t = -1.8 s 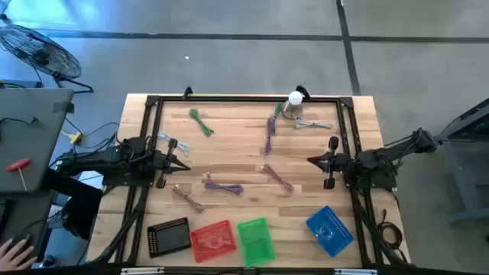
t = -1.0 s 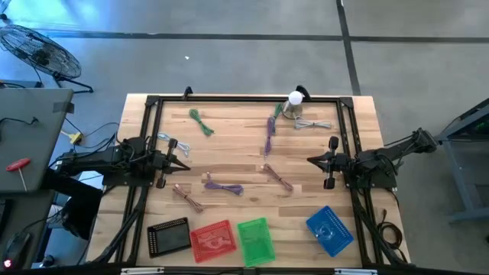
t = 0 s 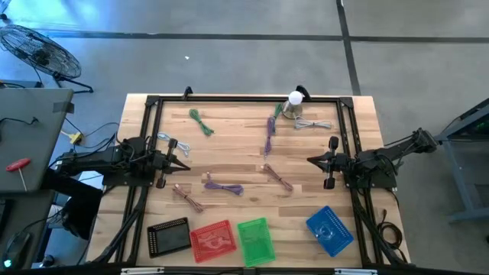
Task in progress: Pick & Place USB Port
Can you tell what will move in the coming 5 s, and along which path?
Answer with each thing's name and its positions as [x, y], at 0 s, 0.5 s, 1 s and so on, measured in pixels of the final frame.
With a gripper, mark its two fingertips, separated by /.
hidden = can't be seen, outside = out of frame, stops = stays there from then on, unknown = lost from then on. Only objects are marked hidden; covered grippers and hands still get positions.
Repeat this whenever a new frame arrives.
reddish-brown cable bundle: [277, 177] [277, 177] [277, 177] [277, 177] [277, 177] [275, 176] [269, 172] [264, 168] [253, 166] stops
robot's left gripper: [190, 170]/[190, 170] [189, 171]/[189, 171] [192, 160]/[192, 160] [192, 153]/[191, 162] [191, 150]/[189, 160] [192, 153]/[190, 162] [192, 153]/[190, 163] [192, 151]/[190, 161] [199, 153]/[196, 163] [236, 164]/[233, 175] [248, 162]/[246, 171]
robot's right gripper: [307, 159]/[307, 159] [307, 157]/[307, 157] [313, 149]/[313, 147] [310, 147]/[314, 136] [293, 165]/[296, 155] [281, 176]/[285, 168] [280, 182]/[283, 174] [271, 171]/[271, 171] [250, 167]/[250, 166] stops

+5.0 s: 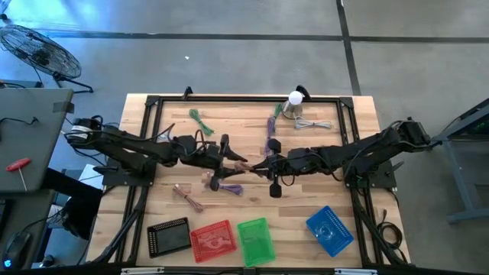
reddish-brown cable bundle: [251, 170] [234, 178] [211, 214] hidden hidden [217, 238] stops
reddish-brown cable bundle: [188, 199] [188, 199] [188, 199] [188, 199] [188, 199] [188, 199] hidden hidden hidden hidden [213, 220]
robot's left gripper: [248, 162]/[246, 171] [239, 173]/[239, 174] [212, 211]/[211, 213] [211, 238]/[211, 239] [211, 232]/[213, 242] [190, 202]/[192, 212] [185, 184]/[183, 192] [183, 193]/[181, 200] [183, 193]/[183, 195] [202, 188]/[202, 189] [209, 231]/[209, 231]
robot's right gripper: [250, 170]/[250, 170] [250, 182]/[250, 171] [252, 187]/[251, 175] [259, 206]/[256, 193] [266, 218]/[263, 206] [266, 218]/[263, 205] [267, 216]/[264, 204] [268, 216]/[265, 203] [268, 216]/[265, 203] [266, 213]/[264, 200] [268, 218]/[265, 205]

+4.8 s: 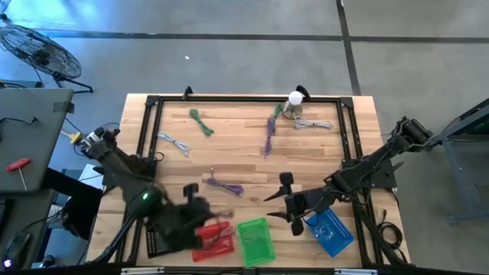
reddish-brown cable bundle: [213, 217] [213, 226] [212, 234] stops
robot's left gripper: [214, 216]/[214, 217] [209, 242]/[209, 242] [211, 243]/[211, 243] [210, 239]/[211, 243] [214, 233]/[216, 242] [213, 182]/[216, 192] [215, 156]/[219, 166] stops
robot's right gripper: [267, 214]/[264, 202] [268, 219]/[265, 207] [274, 230]/[270, 217] [279, 236]/[275, 223] [272, 223]/[269, 210] [264, 148]/[269, 139] [277, 118]/[285, 114] [299, 129]/[305, 123] [310, 126]/[316, 120] [313, 128]/[317, 121] [314, 127]/[318, 120]

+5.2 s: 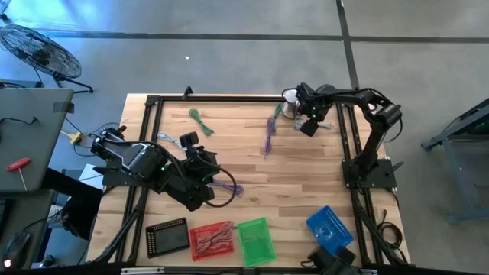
white cable bundle: [313, 124] [313, 125] [314, 126] [315, 137] [318, 160] [323, 212] [323, 224] [323, 229] stops
robot's left gripper: [216, 154]/[219, 164] [216, 154]/[219, 164] [216, 156]/[219, 166] [216, 156]/[219, 167] [215, 159]/[218, 169] [217, 164]/[219, 173] [221, 171]/[223, 180] [221, 173]/[223, 183] [212, 162]/[215, 171] [208, 160]/[210, 170] [208, 161]/[210, 170]
robot's right gripper: [314, 127]/[318, 121] [315, 128]/[316, 127] [318, 128]/[318, 127] [317, 132]/[317, 132] [317, 168]/[317, 168] [325, 217]/[325, 217] [327, 231]/[328, 229] [319, 227]/[322, 221] [272, 165]/[276, 161] [266, 146]/[271, 143] [269, 145]/[272, 143]

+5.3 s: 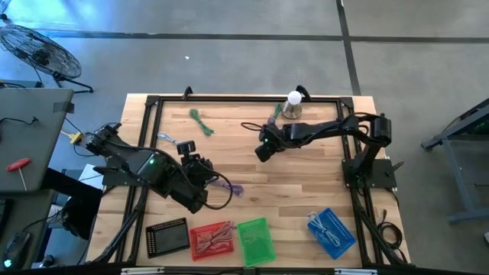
purple cable bundle: [269, 136] [270, 134] [266, 138] [263, 145] [257, 169] [256, 189] [260, 200] [262, 209] [237, 214] [207, 220] [189, 223]
green cable bundle: [275, 118] [275, 115] [268, 120] [262, 129] stops
robot's left gripper: [207, 164]/[209, 173] [204, 174]/[205, 184] [200, 182]/[201, 192] [200, 181]/[202, 191] [206, 173]/[209, 183] [238, 195]/[239, 206] [261, 204]/[259, 216] [271, 208]/[268, 219] [270, 202]/[270, 203] [234, 199]/[234, 200] [180, 227]/[180, 228]
robot's right gripper: [266, 149]/[270, 146] [268, 147]/[273, 144] [272, 150]/[272, 149] [269, 163]/[269, 162] [264, 189]/[264, 188] [266, 204]/[266, 203] [274, 220]/[274, 219] [270, 214]/[270, 213] [270, 213]/[269, 210] [270, 215]/[268, 206] [264, 208]/[263, 199]

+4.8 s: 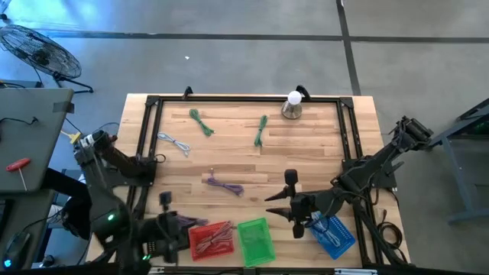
purple cable bundle: [189, 223] hidden hidden hidden hidden hidden hidden [173, 233] stops
robot's left gripper: [198, 219]/[199, 221] [160, 233]/[160, 234] [157, 238]/[158, 239] [166, 241]/[166, 242] [170, 228]/[173, 237] [184, 210]/[186, 220] [208, 174]/[206, 183] [222, 180]/[219, 187] [224, 182]/[220, 189] [221, 181]/[220, 184] [217, 188]/[217, 189]

